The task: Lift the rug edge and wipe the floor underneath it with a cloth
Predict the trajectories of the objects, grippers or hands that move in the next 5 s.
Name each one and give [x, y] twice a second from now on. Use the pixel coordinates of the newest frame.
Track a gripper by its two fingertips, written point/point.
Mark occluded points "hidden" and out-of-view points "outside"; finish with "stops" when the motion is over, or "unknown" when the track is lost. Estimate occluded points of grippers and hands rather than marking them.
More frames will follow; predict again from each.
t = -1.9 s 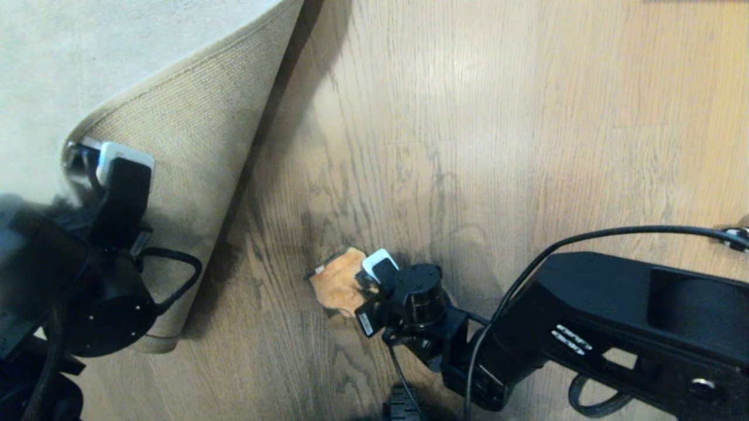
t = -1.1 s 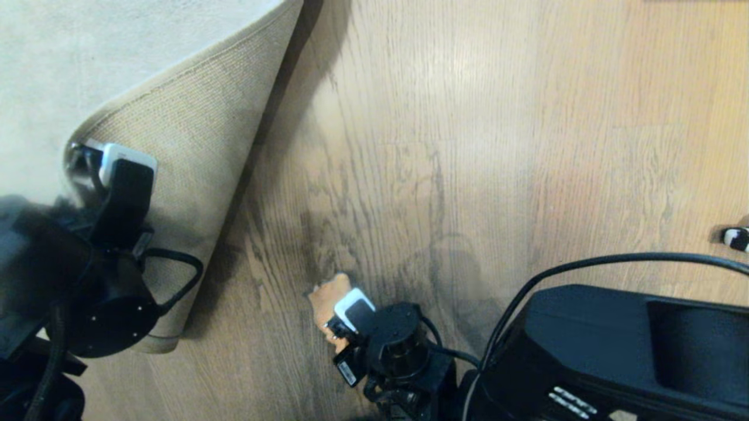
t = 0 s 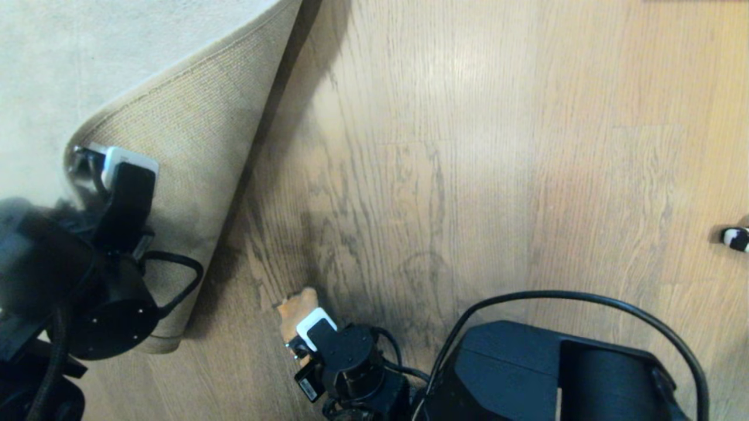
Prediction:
orange cloth: [302, 322] [325, 303] [339, 291] [343, 285] [331, 297] [306, 317] [291, 322] [309, 317] [341, 295] [397, 261] [454, 227]
robot's left gripper: [84, 205]/[92, 206] [83, 210]/[91, 212] [84, 210]/[92, 212] [83, 210]/[91, 212] [81, 210]/[89, 211] [81, 210]/[89, 211] [82, 211]/[90, 212] [84, 214]/[92, 215] [87, 215]/[95, 216] [98, 215]/[105, 217] [100, 215]/[107, 217]
robot's right gripper: [307, 336]/[311, 332] [342, 310]/[346, 307] [366, 288]/[370, 285] [381, 278]/[385, 276] [340, 313]/[344, 309] [309, 339]/[313, 335] [295, 337]/[299, 333] [323, 330]/[327, 327] [366, 293]/[369, 291] [398, 265]/[402, 263] [444, 235]/[449, 233]

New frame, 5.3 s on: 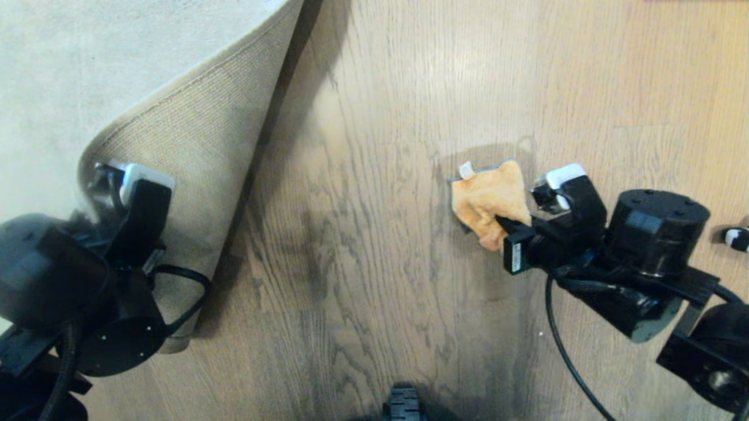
light grey rug: [130, 147] [128, 147] [128, 147] [128, 147] [128, 148] [129, 148] [130, 149] [130, 149] [139, 145] [149, 143] [154, 143]
orange cloth: [491, 205] [592, 173] [676, 166] [716, 218] [730, 292] [744, 365] [733, 398] [727, 402] stops
robot's left gripper: [99, 216]/[106, 218] [89, 222]/[97, 223] [89, 220]/[97, 221] [93, 220]/[101, 222] [98, 222]/[106, 224] [101, 225]/[108, 226] [106, 225]/[113, 227] [106, 226]/[113, 227] [122, 212]/[129, 214] [143, 184]/[151, 186] [149, 184]/[157, 186]
robot's right gripper: [503, 213]/[508, 212] [616, 174]/[623, 173] [696, 167]/[704, 167] outside outside outside outside stops

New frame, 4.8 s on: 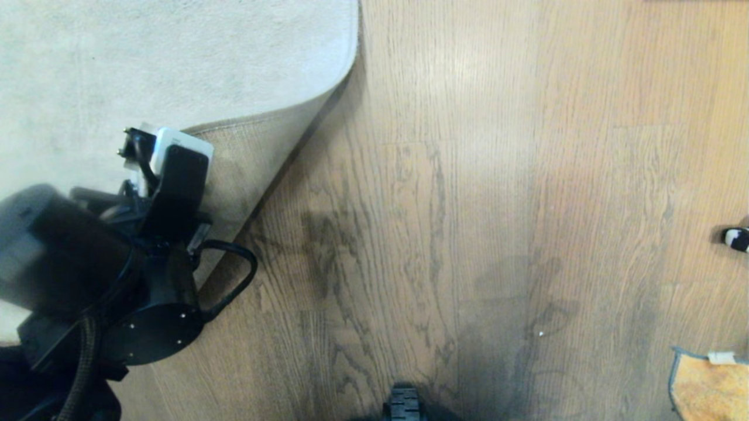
light grey rug: [154, 143] [155, 143] [158, 144] [160, 145] [163, 146] [171, 154] [185, 168] stops
robot's left gripper: [149, 183]/[156, 185] [149, 188]/[158, 190] [125, 182]/[191, 195] [111, 185]/[205, 190] [126, 187]/[228, 180] [136, 171]/[244, 161] [146, 172]/[255, 166] [187, 195]/[283, 196] [211, 204]/[299, 208] [236, 209]/[278, 211] [255, 206]/[257, 207]

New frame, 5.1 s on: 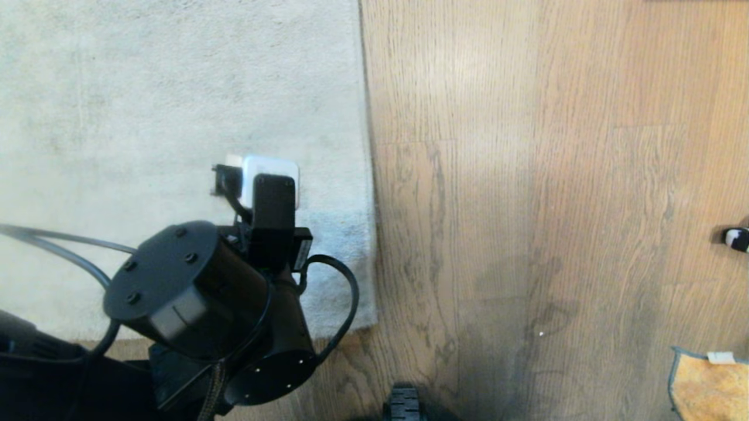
robot's left gripper: [255, 206]/[257, 206] [265, 203]/[267, 203] [280, 194]/[282, 195] [298, 200]/[300, 200] [312, 278]/[314, 279] [323, 334]/[324, 335] [307, 330]/[308, 330] [333, 299]/[334, 299] [345, 294]/[346, 294] [351, 292]/[353, 293] [345, 281]/[346, 282]

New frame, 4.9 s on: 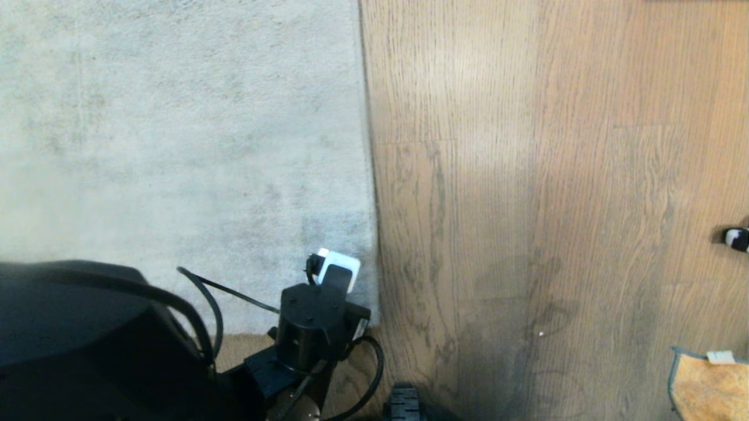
robot's left gripper: [348, 283]/[349, 283] [313, 274]/[315, 275] [259, 249]/[261, 249] [112, 269]/[114, 269] [20, 334]/[23, 334] [26, 402]/[29, 403] outside outside outside stops

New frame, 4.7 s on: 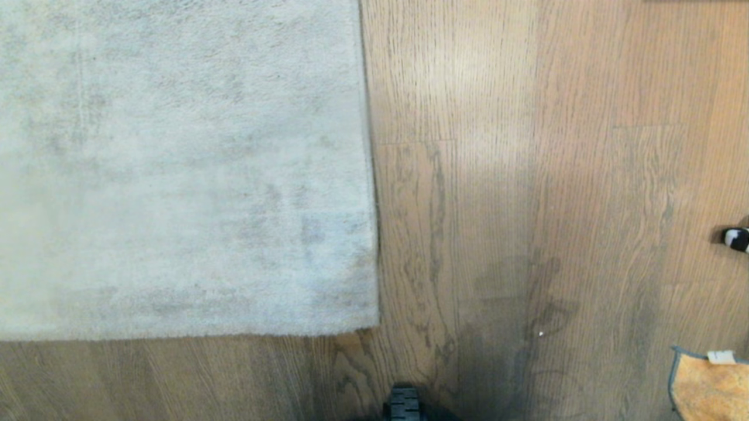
light grey rug: [185, 168] [185, 168] [185, 168] [185, 168] [175, 168] [148, 169] [130, 170] stops
orange cloth: [727, 402] [727, 402] [727, 402] [726, 402] [726, 402] [727, 401] [728, 401] [729, 404] [728, 402] [732, 392] [716, 362]

